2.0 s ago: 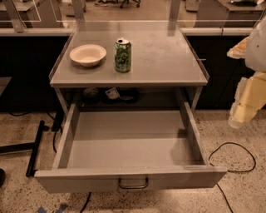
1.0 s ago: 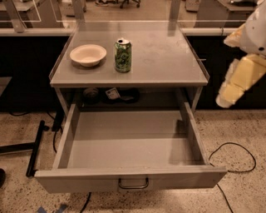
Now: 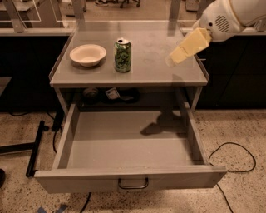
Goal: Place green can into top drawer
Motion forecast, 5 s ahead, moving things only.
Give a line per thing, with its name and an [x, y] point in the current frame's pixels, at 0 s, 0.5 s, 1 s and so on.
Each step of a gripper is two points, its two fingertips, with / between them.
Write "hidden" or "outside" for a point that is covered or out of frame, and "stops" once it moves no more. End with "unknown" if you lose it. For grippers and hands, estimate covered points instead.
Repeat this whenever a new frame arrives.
green can: [123, 55] [123, 55] [123, 55] [123, 55] [123, 55] [123, 55] [123, 55] [122, 55] [121, 55] [122, 55] [128, 55]
gripper with yellow fingers: [169, 62]/[192, 28] [157, 51]/[180, 26] [153, 48]/[177, 26] [143, 48]/[163, 29] [127, 48]/[144, 33] [118, 48]/[132, 35] [111, 50]/[124, 37] [108, 51]/[121, 38] [105, 52]/[119, 38] [106, 52]/[118, 39] [113, 49]/[123, 38]

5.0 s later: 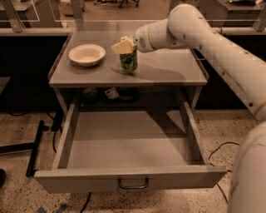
green can: [128, 55] [136, 55] [144, 62] [148, 77] [150, 92] [147, 97] [144, 103] [139, 114] [135, 122] [133, 126] [133, 126]
gripper with yellow fingers: [113, 49]/[123, 38] [121, 50]/[132, 38] [128, 58]/[143, 42] [133, 75]/[146, 58] [136, 92]/[147, 74] [134, 98]/[144, 80] [132, 104]/[140, 85] [128, 116]/[134, 98] [124, 124]/[129, 107] [123, 128]/[127, 112] [122, 128]/[126, 112]

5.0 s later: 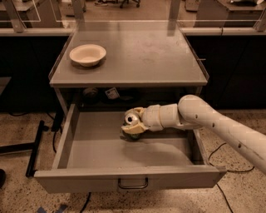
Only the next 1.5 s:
gripper with yellow fingers: [122, 128]/[126, 112] [121, 130]/[125, 111] [121, 137]/[128, 108] [123, 144]/[130, 105]

